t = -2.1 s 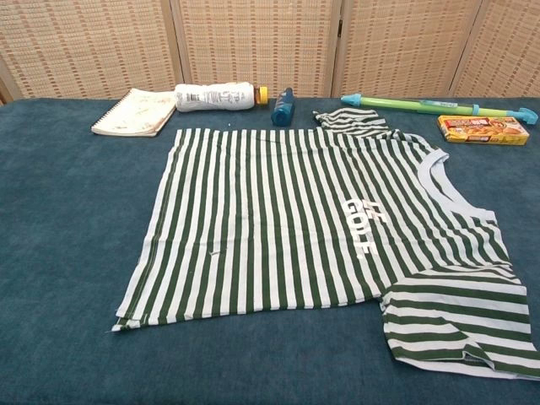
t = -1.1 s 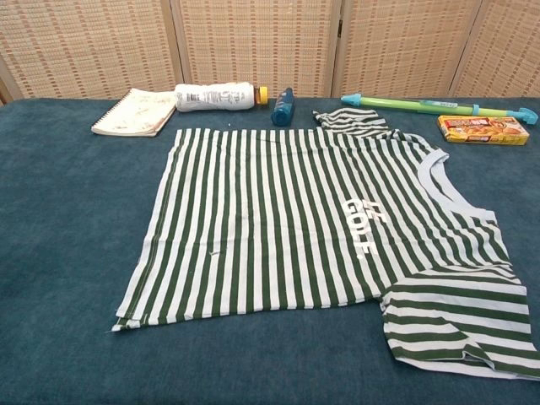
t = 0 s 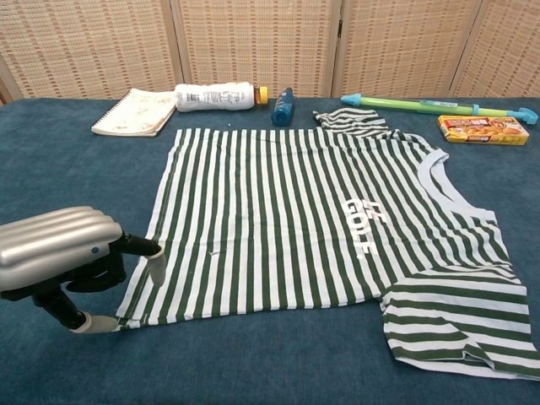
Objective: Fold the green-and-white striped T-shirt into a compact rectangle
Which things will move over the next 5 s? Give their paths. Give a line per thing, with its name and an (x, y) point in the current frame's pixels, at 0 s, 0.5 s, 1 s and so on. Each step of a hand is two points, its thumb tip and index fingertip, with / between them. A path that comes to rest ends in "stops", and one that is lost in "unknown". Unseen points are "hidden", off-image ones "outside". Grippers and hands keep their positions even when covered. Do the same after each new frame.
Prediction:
left robot hand: (116, 324)/(159, 283) (143, 328)/(185, 289) (149, 331)/(188, 293) (152, 317)/(183, 280) (153, 313)/(181, 283) (160, 304)/(181, 288) (164, 290)/(178, 284) (168, 283)/(179, 281) (168, 282)/(179, 281) (166, 281)/(176, 280) (162, 279)/(172, 277)
right robot hand: outside outside outside outside outside outside outside outside (538, 274)/(526, 237) (529, 285)/(508, 250) (507, 289)/(483, 266)

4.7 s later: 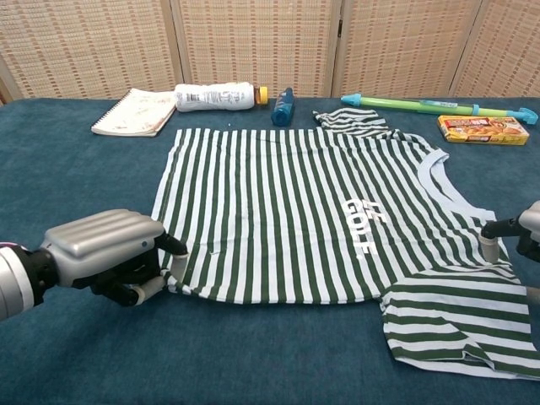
green-and-white striped T-shirt: (328, 225) (327, 224) (324, 223) (310, 240) (301, 260) (293, 279) (280, 302) (282, 298) (277, 285) (285, 268) (288, 259)
left robot hand: (165, 281)/(175, 279) (159, 277)/(170, 274) (126, 252)/(138, 247) (41, 265)/(56, 257) outside outside outside outside (25, 255)/(40, 254) (68, 225)/(81, 226) (102, 206)/(114, 208)
right robot hand: (519, 294)/(492, 262) (496, 284)/(475, 269) (494, 278)/(471, 262) (518, 293)/(495, 277) (535, 314)/(526, 297) outside outside (538, 348)/(538, 327) (530, 296)/(512, 279) (499, 246)/(476, 228) (472, 224)/(452, 207)

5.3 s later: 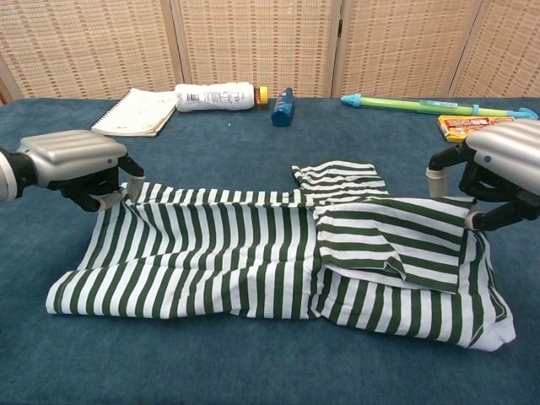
green-and-white striped T-shirt: (289, 255) (285, 250) (277, 243) stops
left robot hand: (121, 197)/(132, 199) (132, 189)/(142, 189) (131, 186)/(141, 185) (130, 184)/(139, 182) (128, 184)/(143, 173) (118, 185)/(153, 141) (91, 172)/(123, 121) (51, 167)/(84, 109) (37, 169)/(70, 109) (30, 170)/(62, 110) (17, 168)/(49, 106)
right robot hand: (456, 215)/(439, 198) (445, 208)/(429, 191) (432, 199)/(417, 184) (420, 186)/(407, 170) (415, 184)/(401, 167) (414, 181)/(390, 145) (419, 181)/(393, 122) (432, 216)/(413, 187) (428, 245)/(413, 226) (413, 240)/(402, 226) (402, 195)/(399, 189)

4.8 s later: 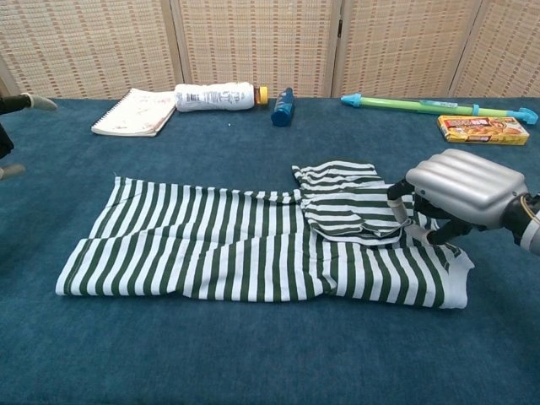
left robot hand: (24, 169)/(56, 107) (6, 168)/(38, 105) (0, 177)/(24, 117) (0, 184)/(16, 125) (0, 194)/(15, 136) (0, 204)/(6, 146) (0, 210)/(6, 153) (0, 213)/(6, 156) stops
right robot hand: (407, 227)/(402, 222) (394, 148)/(394, 141) (377, 135)/(372, 124) (361, 132)/(347, 105) (354, 156)/(339, 135) (350, 167)/(336, 153) (348, 172)/(339, 161) (347, 170)/(339, 160) (345, 171)/(335, 160) (346, 169)/(339, 159) (341, 161)/(334, 151)

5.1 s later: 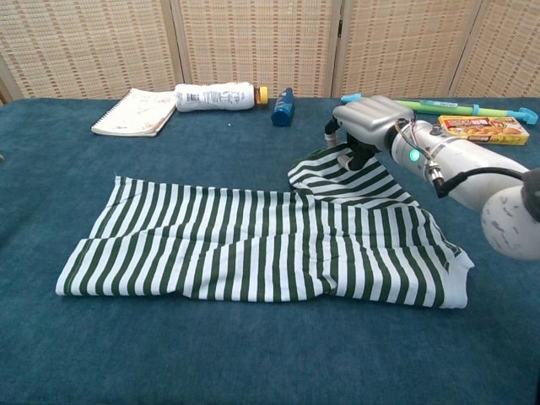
left robot hand: (0, 216)/(3, 159) (0, 218)/(9, 161) (0, 222)/(14, 165) (0, 221)/(17, 165) (5, 212)/(36, 156) (34, 217)/(84, 171) (67, 222)/(113, 187) (71, 233)/(119, 202) (84, 239)/(132, 207) (89, 236)/(135, 204) (95, 230)/(131, 204)
right robot hand: (340, 159)/(332, 149) (374, 188)/(366, 177) (388, 222)/(376, 213) (402, 241)/(366, 211) (417, 202)/(373, 162) (473, 152)/(426, 101) (514, 158)/(465, 96) (519, 148)/(472, 85) (526, 146)/(478, 83) (533, 143)/(488, 79) (534, 143)/(489, 80)

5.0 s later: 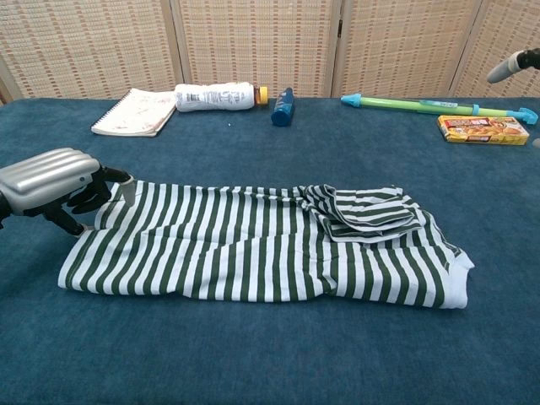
green-and-white striped T-shirt: (270, 244) (271, 243) (271, 243) (255, 243) (218, 242) (197, 241) (216, 238) (244, 237) (261, 236) (270, 235) (279, 235)
left robot hand: (95, 230)/(131, 204) (101, 220)/(122, 208) (105, 220)/(122, 212) (81, 221)/(97, 211) (35, 217)/(52, 207) (33, 206)/(50, 199) (107, 176)/(125, 168) (195, 156)/(213, 150) (273, 166)/(291, 160) (313, 183)/(327, 181) (348, 190)/(360, 187)
right robot hand: (534, 143)/(489, 80) (530, 144)/(485, 82) (531, 143)/(486, 79) (525, 143)/(479, 79) (516, 141)/(470, 76) (525, 131)/(480, 64) (537, 117)/(514, 52) outside outside outside outside

